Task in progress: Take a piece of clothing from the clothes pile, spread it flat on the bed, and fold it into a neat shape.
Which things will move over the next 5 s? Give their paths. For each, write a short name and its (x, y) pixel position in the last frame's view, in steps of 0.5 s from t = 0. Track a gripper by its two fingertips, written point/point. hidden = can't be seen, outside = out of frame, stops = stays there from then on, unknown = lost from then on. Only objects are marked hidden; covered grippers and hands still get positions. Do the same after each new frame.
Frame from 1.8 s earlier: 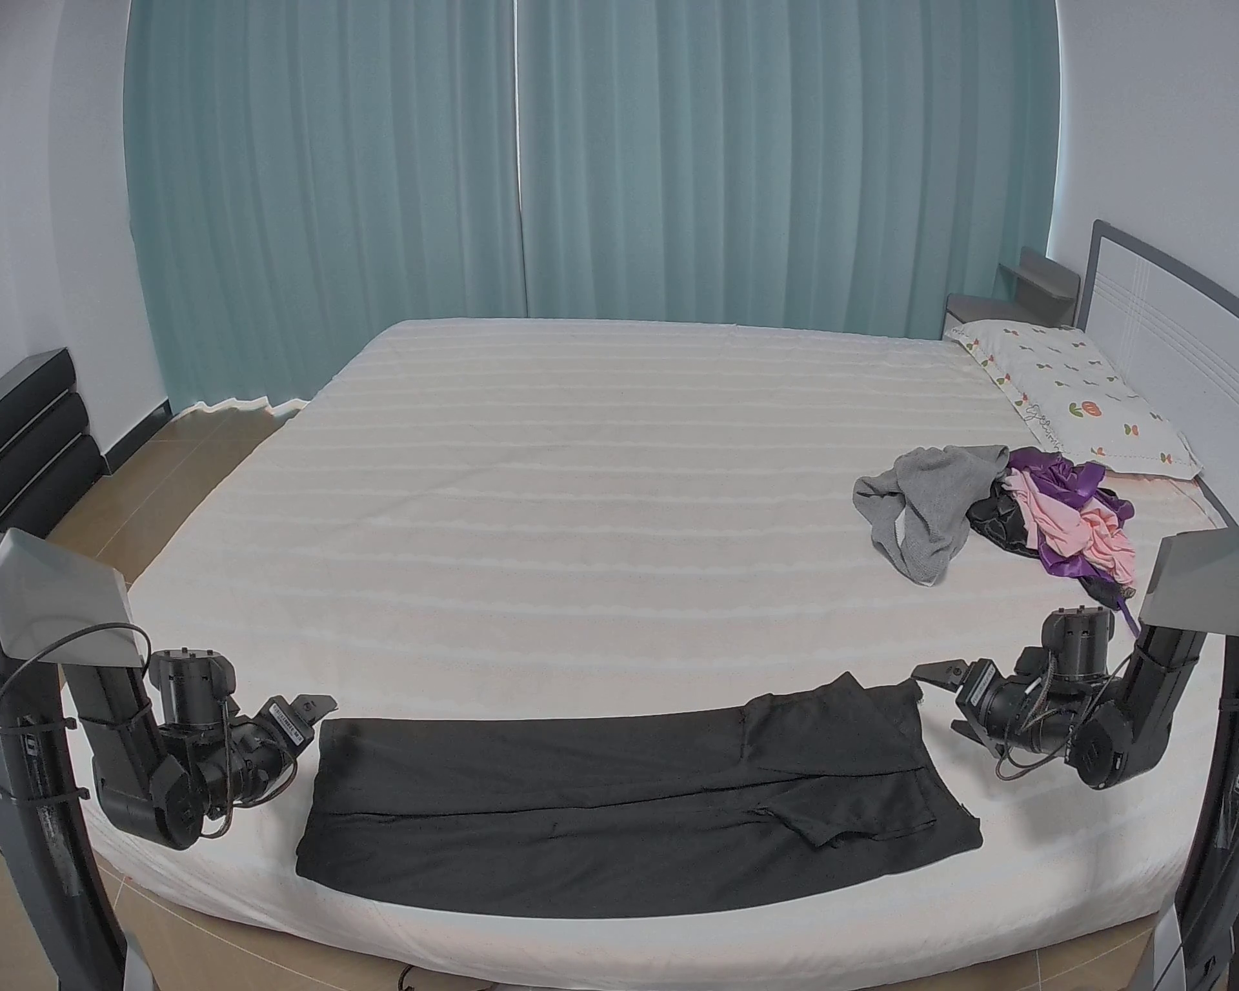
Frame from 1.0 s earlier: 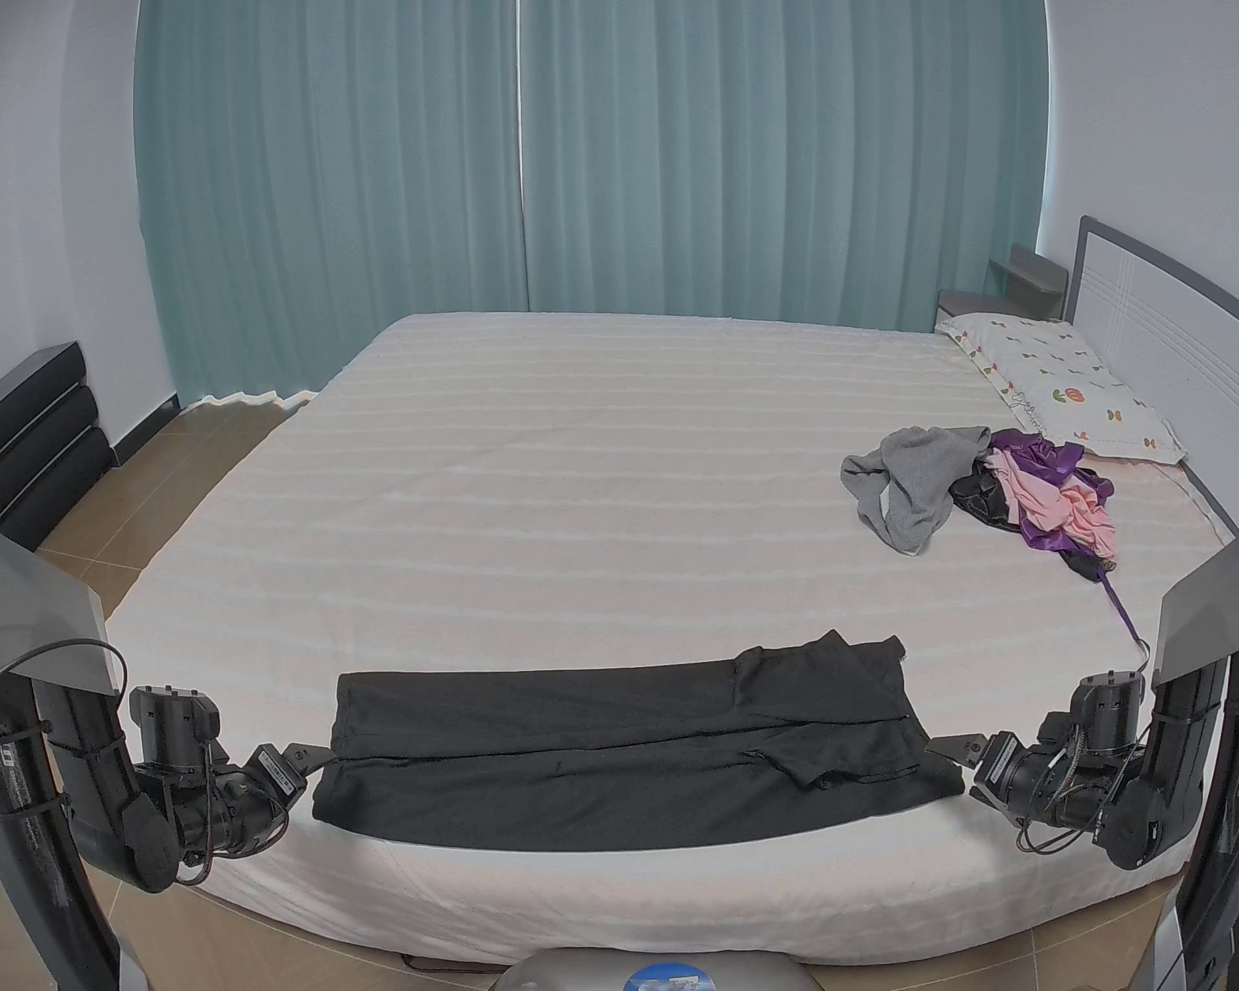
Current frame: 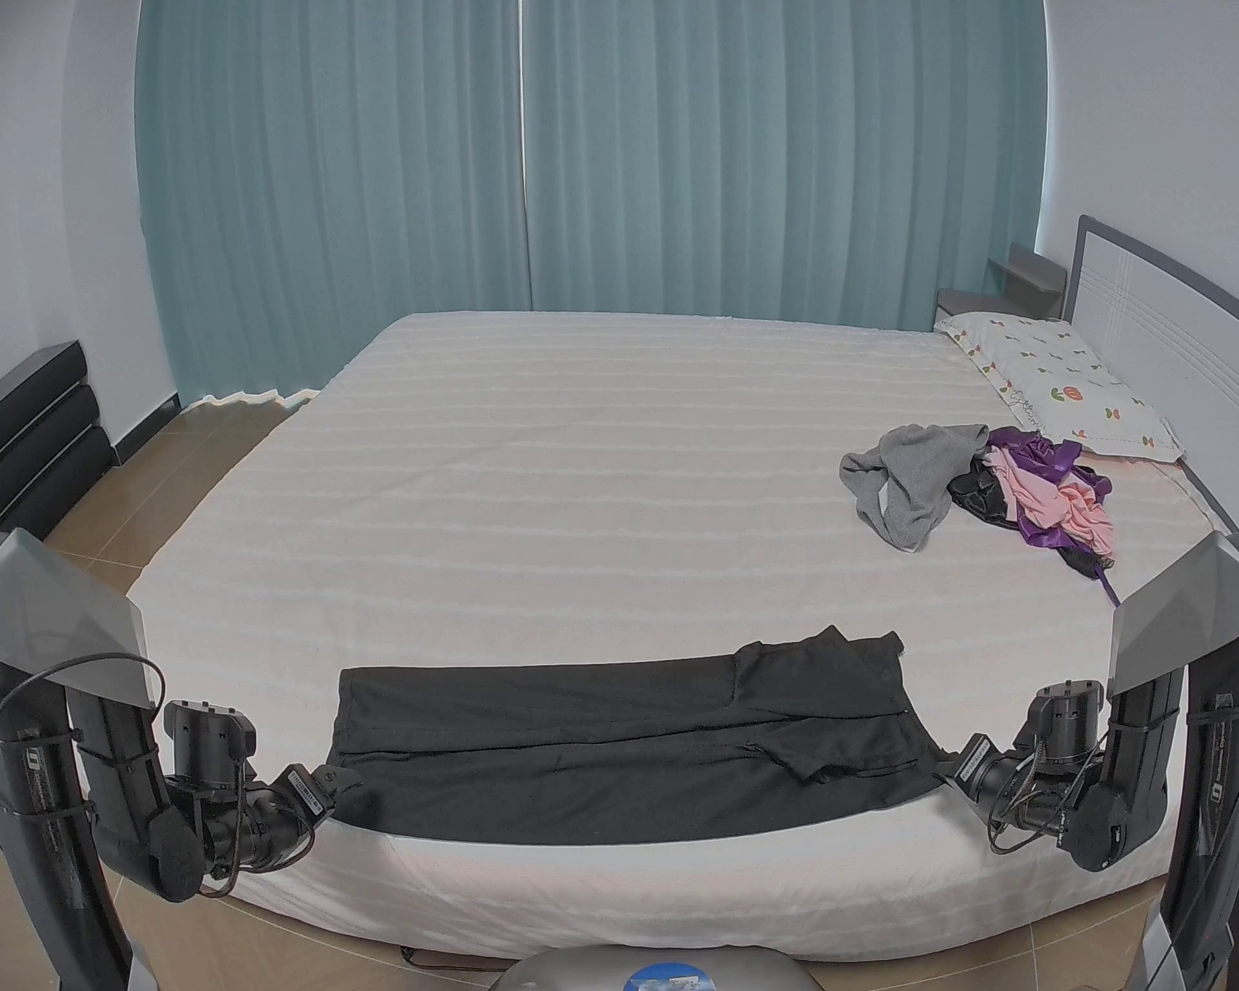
black T-shirt: (639, 743) (640, 742) (642, 742) (642, 743) (639, 747) (637, 750) (637, 751) (637, 751) (656, 754) (674, 746) (672, 729)
robot's left gripper: (303, 832)/(355, 780) (324, 802)/(352, 777) (330, 781)/(334, 778) (315, 756)/(319, 753) (313, 773)/(316, 769) (304, 804)/(334, 774) (285, 812)/(330, 756) (275, 798)/(317, 739) (275, 802)/(317, 743) (290, 819)/(337, 763) (295, 823)/(342, 768)
robot's right gripper: (937, 773)/(940, 775) (936, 775)/(939, 778) (941, 774)/(944, 777) (950, 789)/(953, 792) (946, 815)/(948, 817) (923, 809)/(961, 840) (945, 742)/(992, 788) (898, 752)/(938, 808) (892, 758)/(931, 815) (891, 760)/(931, 816) (876, 744)/(915, 800)

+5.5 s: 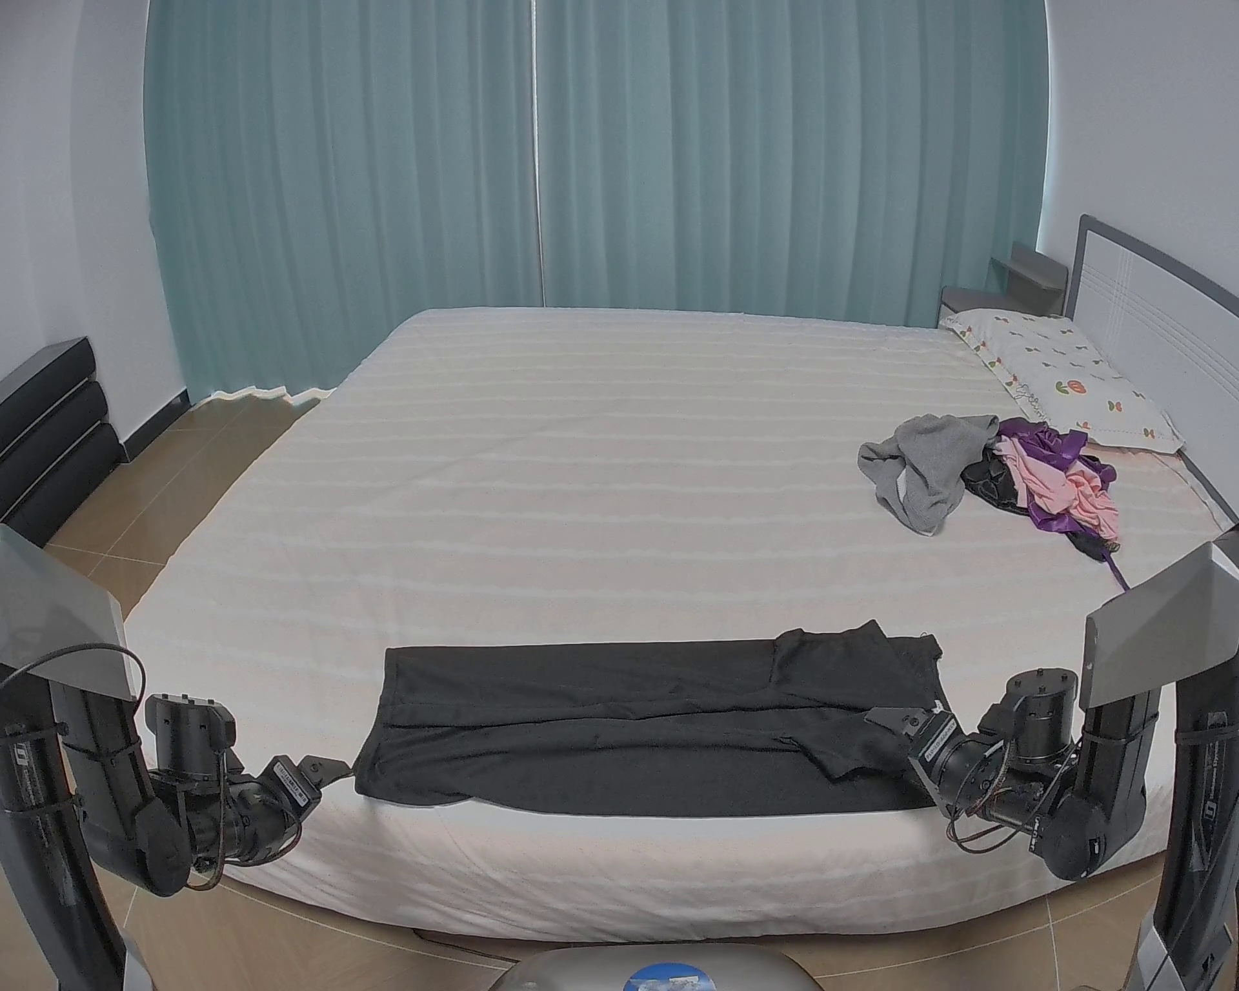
robot's right gripper: (872, 719)/(908, 775) (873, 732)/(911, 788) (870, 722)/(907, 775) (890, 751)/(892, 754) (895, 767)/(897, 770) (893, 742)/(937, 794) (909, 712)/(946, 757) (905, 747)/(934, 775) (930, 766)/(932, 768) (940, 767)/(942, 769) (937, 726)/(972, 771)

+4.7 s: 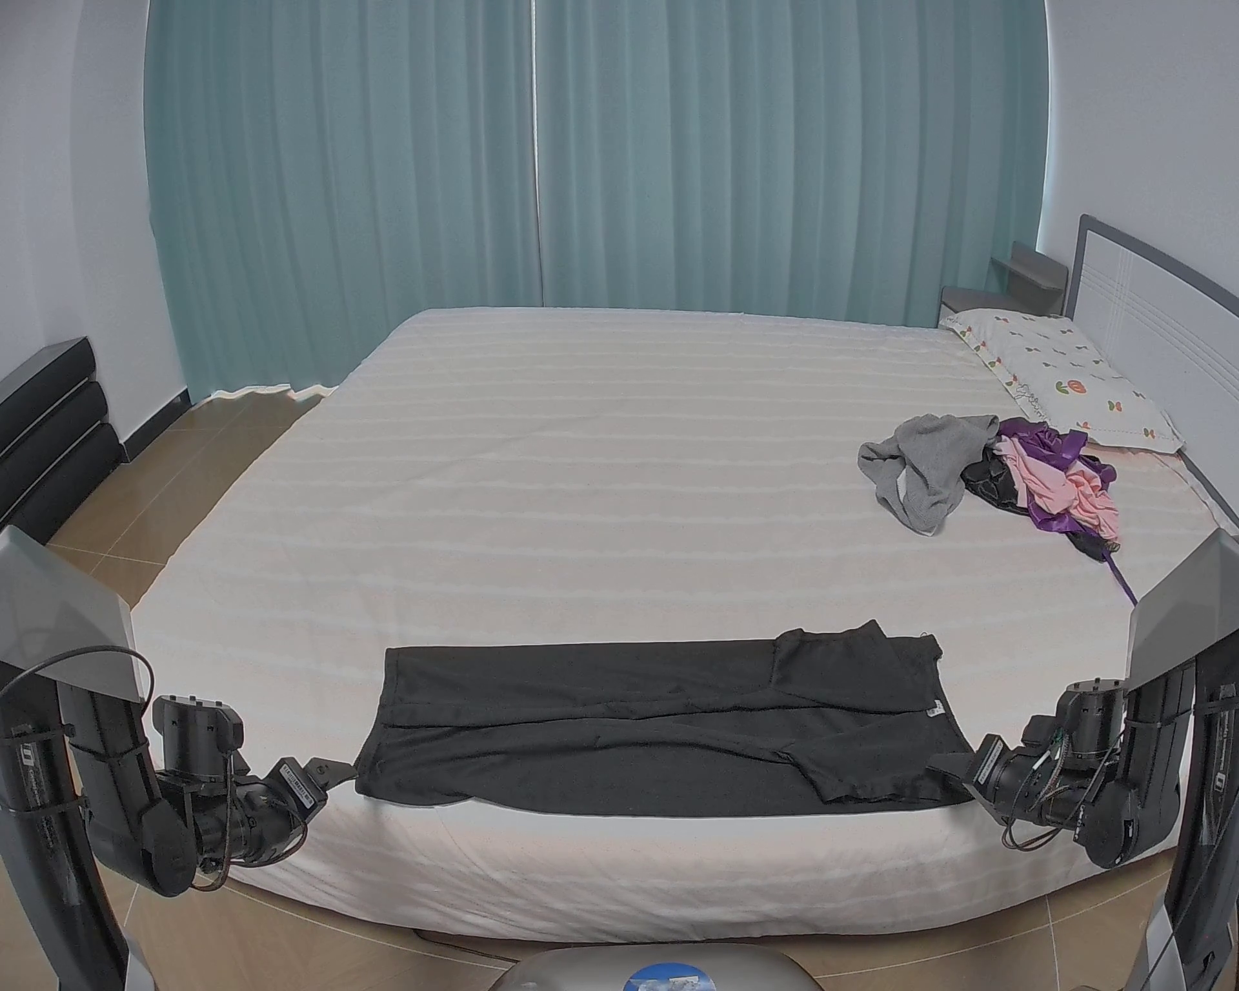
black T-shirt: (672, 726) (672, 740) (673, 755) stops
robot's left gripper: (302, 827)/(352, 774) (298, 814)/(347, 759) (317, 758)/(365, 701) (357, 703)/(413, 657) (385, 674)/(388, 672) (379, 656)/(382, 654) (354, 687)/(401, 646) (356, 735)/(413, 696) (376, 736)/(437, 716) (402, 729)/(407, 727) (395, 728)/(401, 726)
robot's right gripper: (933, 765)/(945, 777) (952, 709)/(984, 757) (961, 701)/(992, 750) (956, 710)/(987, 759) (952, 717)/(983, 766) (950, 718)/(982, 766) stops

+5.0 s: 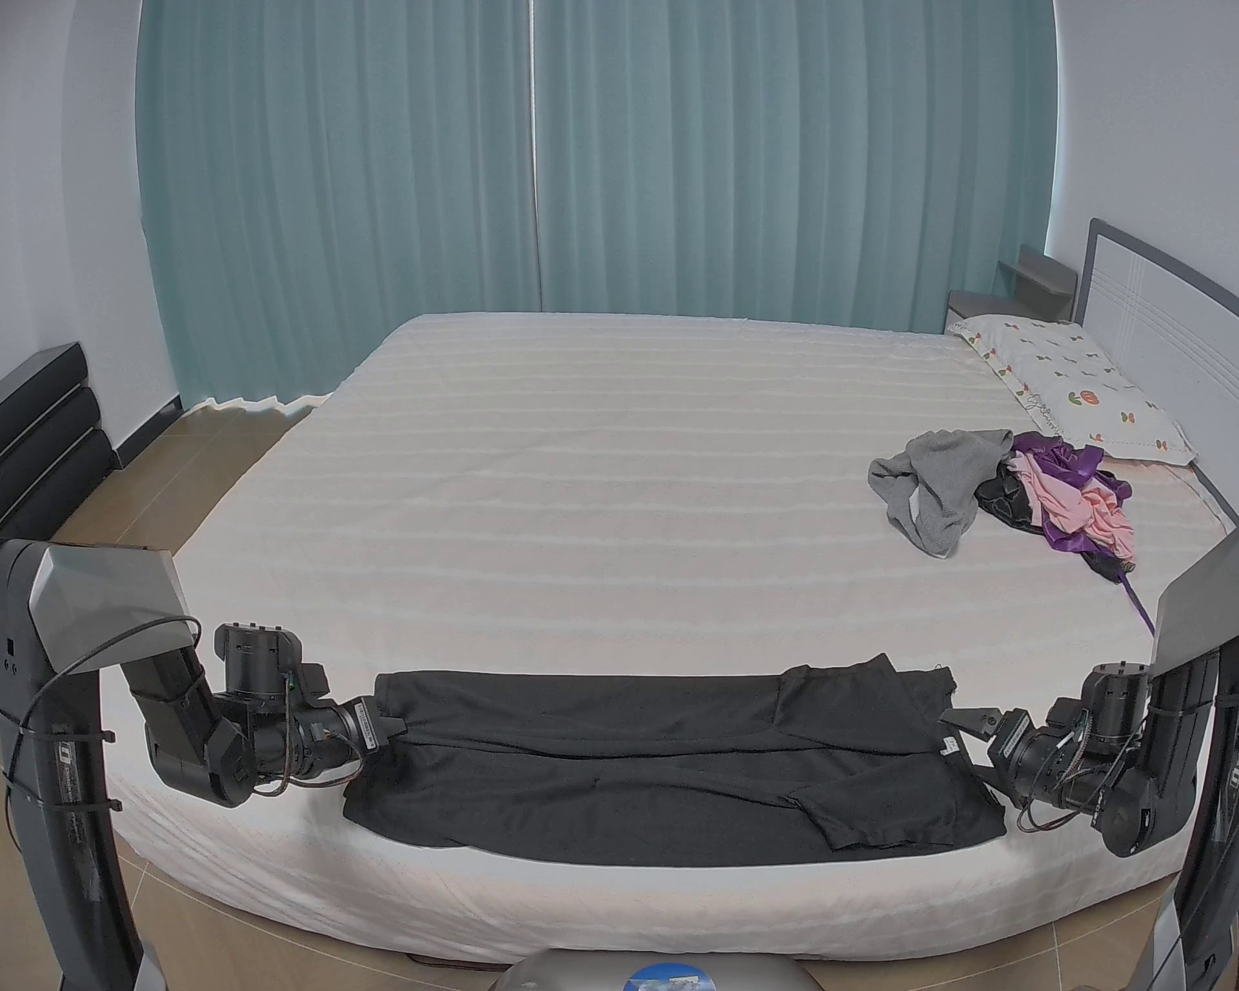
black T-shirt: (672, 765) (673, 750) (673, 736) (650, 735) (618, 736) (566, 741) (506, 746) (451, 750) stops
robot's left gripper: (395, 728)/(401, 726) (399, 723)/(404, 721) (400, 711)/(406, 709) (405, 699)/(410, 696) (423, 684)/(429, 681) (458, 677)/(465, 674) (510, 679)/(518, 677) (534, 676)/(542, 673) (517, 701)/(565, 683) (451, 704)/(527, 661) (400, 724)/(455, 660)
robot's right gripper: (945, 720)/(975, 771) (957, 706)/(986, 759) (958, 703)/(986, 755) (968, 690)/(995, 744) (970, 689)/(997, 742) (969, 692)/(996, 745) (966, 696)/(993, 749) (965, 698)/(992, 751) (962, 700)/(990, 752) (960, 701)/(989, 754) (927, 718)/(961, 767)

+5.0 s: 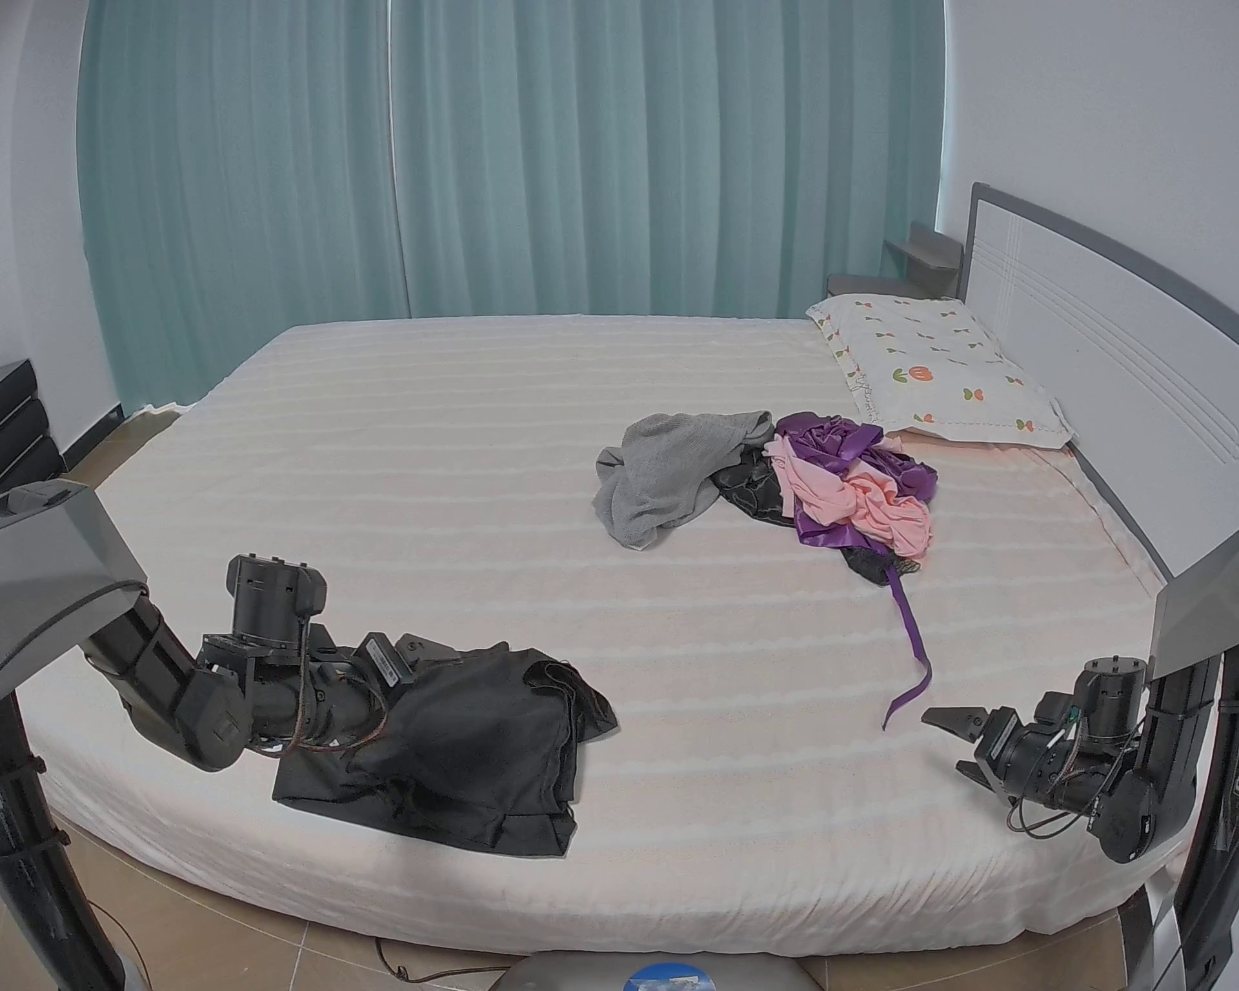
black T-shirt: (443, 747) (514, 753) (594, 754) (633, 759) (648, 759) (674, 762) (679, 767) (679, 768) (683, 768) stops
robot's left gripper: (400, 724)/(455, 660) (382, 726)/(430, 658) (388, 735)/(434, 666) stops
robot's right gripper: (927, 718)/(961, 767) (869, 748)/(910, 787) (798, 757)/(846, 784) (766, 756)/(817, 778) (792, 727)/(841, 754) (789, 759)/(844, 773) (797, 780)/(851, 790) (835, 801)/(838, 802) (857, 801)/(860, 802) (869, 818)/(872, 818) (840, 815)/(899, 816)

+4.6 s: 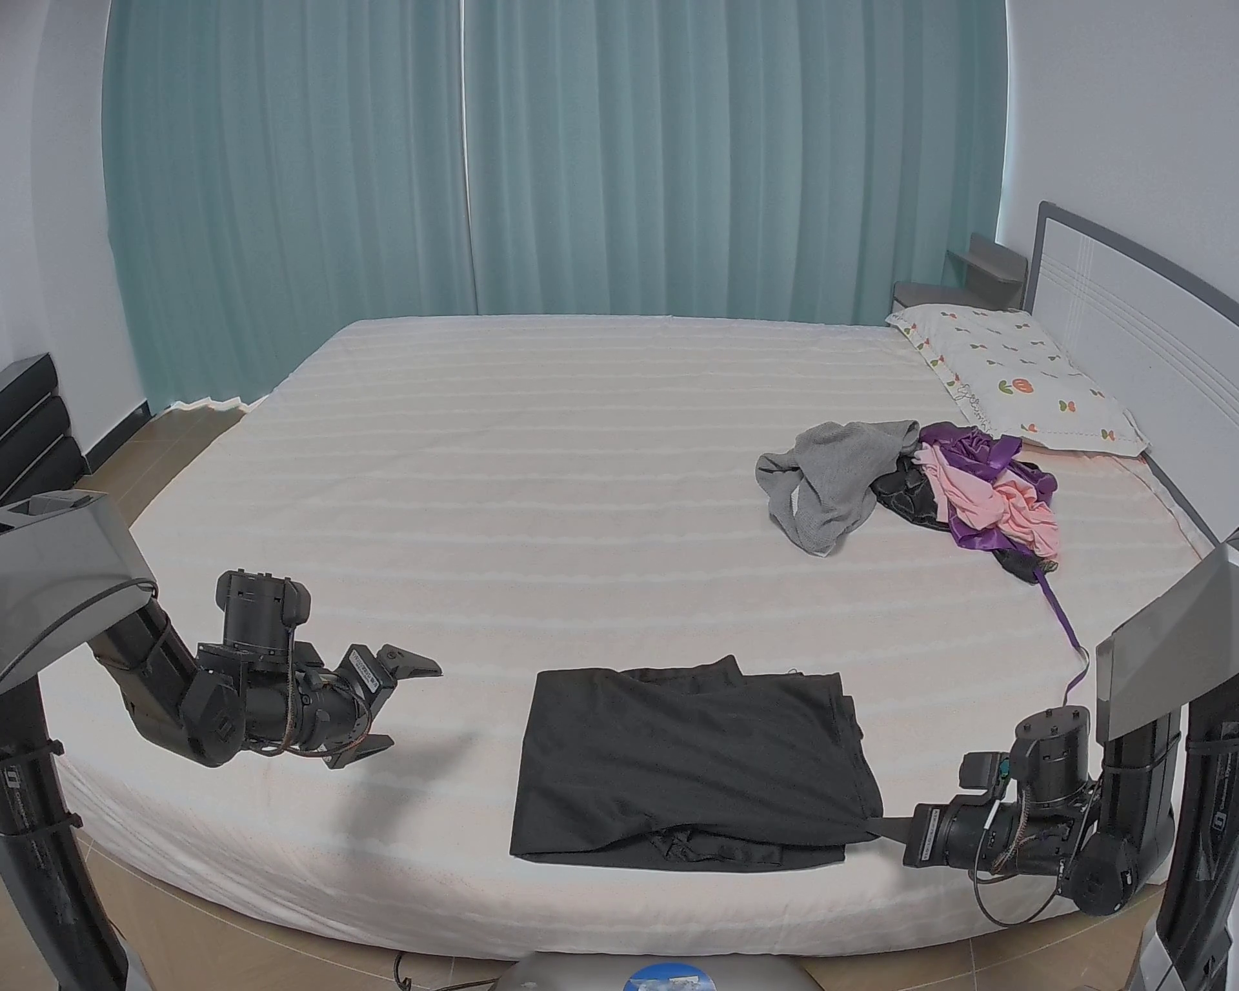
robot's left gripper: (391, 740)/(438, 673) (391, 740)/(438, 673) (391, 741)/(437, 674) (389, 742)/(437, 676) (392, 738)/(439, 672) (400, 728)/(451, 664) (483, 695)/(541, 638) (520, 684)/(583, 636) (539, 686)/(574, 663) (542, 674)/(546, 672) (533, 666)/(537, 662)
robot's right gripper: (871, 825)/(874, 825) (838, 785)/(897, 790) (808, 682)/(862, 704) (788, 661)/(839, 688) (819, 678)/(823, 681) (838, 663)/(841, 665) stops

